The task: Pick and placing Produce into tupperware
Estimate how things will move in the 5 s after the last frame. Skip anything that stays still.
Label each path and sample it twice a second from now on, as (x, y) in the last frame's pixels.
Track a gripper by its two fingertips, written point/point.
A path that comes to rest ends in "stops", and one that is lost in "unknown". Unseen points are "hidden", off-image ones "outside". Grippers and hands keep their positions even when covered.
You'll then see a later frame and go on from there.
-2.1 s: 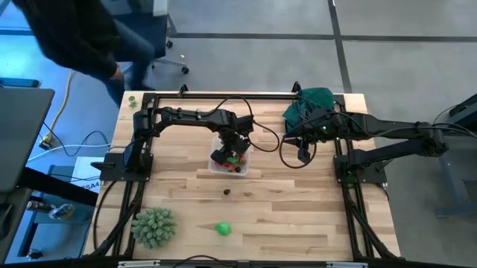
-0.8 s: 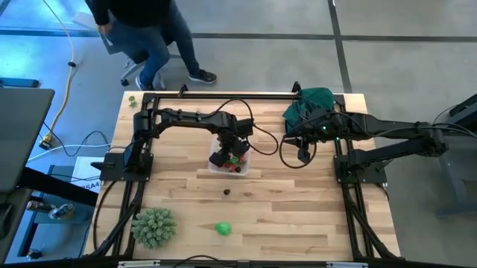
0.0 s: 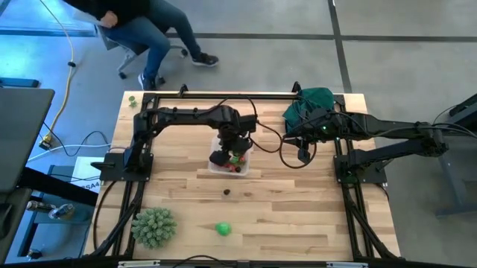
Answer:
robot's left gripper: (234, 154)/(229, 161) (224, 173)/(216, 180) (228, 181)/(219, 190) (221, 219)/(211, 226) (231, 225)/(221, 231) (232, 227)/(222, 233) (228, 233)/(218, 239) (230, 231)/(220, 237) (232, 229)/(223, 235) (235, 224)/(224, 232) (235, 217)/(222, 231)

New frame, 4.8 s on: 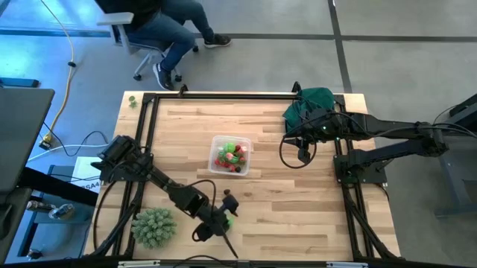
robot's left gripper: (238, 218)/(224, 232) (234, 217)/(222, 232) (232, 221)/(219, 236) (232, 225)/(219, 239) (230, 226)/(222, 235) (230, 226)/(222, 236) (230, 227)/(222, 235) (230, 227)/(222, 236) (230, 228)/(223, 236) (232, 227)/(224, 234) (241, 204)/(233, 210)

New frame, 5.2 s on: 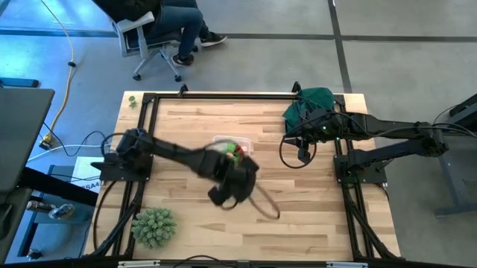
robot's left gripper: (247, 183)/(238, 191) (246, 152)/(238, 161) (242, 149)/(235, 156) (243, 147)/(237, 154) (244, 147)/(237, 154) (245, 148)/(236, 158) (242, 146)/(234, 156) (234, 165)/(224, 173) (233, 186)/(224, 193) (230, 190)/(221, 196) (231, 191)/(222, 197)

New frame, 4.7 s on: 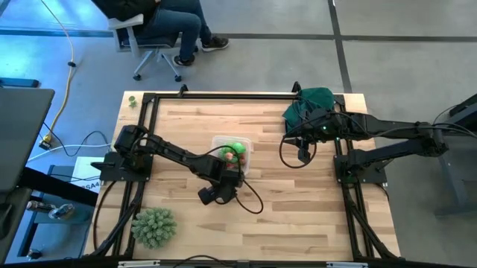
robot's left gripper: (231, 191)/(222, 197) (231, 191)/(222, 197) (231, 191)/(222, 198) (230, 192)/(221, 198) (228, 194)/(222, 197) (228, 192)/(223, 195) (227, 191)/(221, 194) (223, 194)/(219, 195) stops

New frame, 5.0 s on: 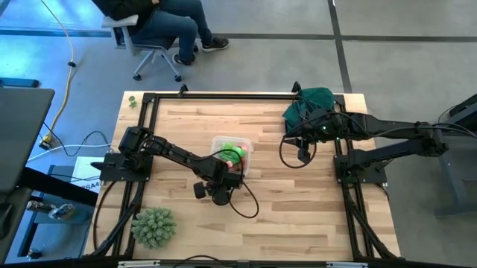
robot's left gripper: (223, 191)/(219, 192) (225, 190)/(221, 192) (229, 184)/(225, 186) (235, 157)/(231, 159) (234, 156)/(231, 159) (232, 158)/(229, 160) (233, 155)/(230, 158) (235, 153)/(227, 160) (232, 152)/(226, 158) (226, 138)/(223, 142) (190, 126)/(190, 129)

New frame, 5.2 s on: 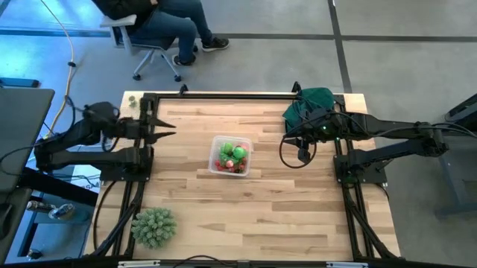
robot's left gripper: (179, 128)/(179, 131) (163, 133)/(163, 136) (168, 136)/(168, 139) (181, 142)/(181, 145) (185, 144)/(185, 146) stops
robot's right gripper: (283, 141)/(283, 137) (283, 141)/(283, 137) (283, 141)/(283, 137) (282, 138)/(282, 134) (282, 138)/(282, 135) (272, 124)/(272, 121) (308, 119)/(307, 115) (335, 124)/(334, 124) (319, 135)/(319, 135) (325, 139)/(325, 139) (324, 142)/(324, 142)

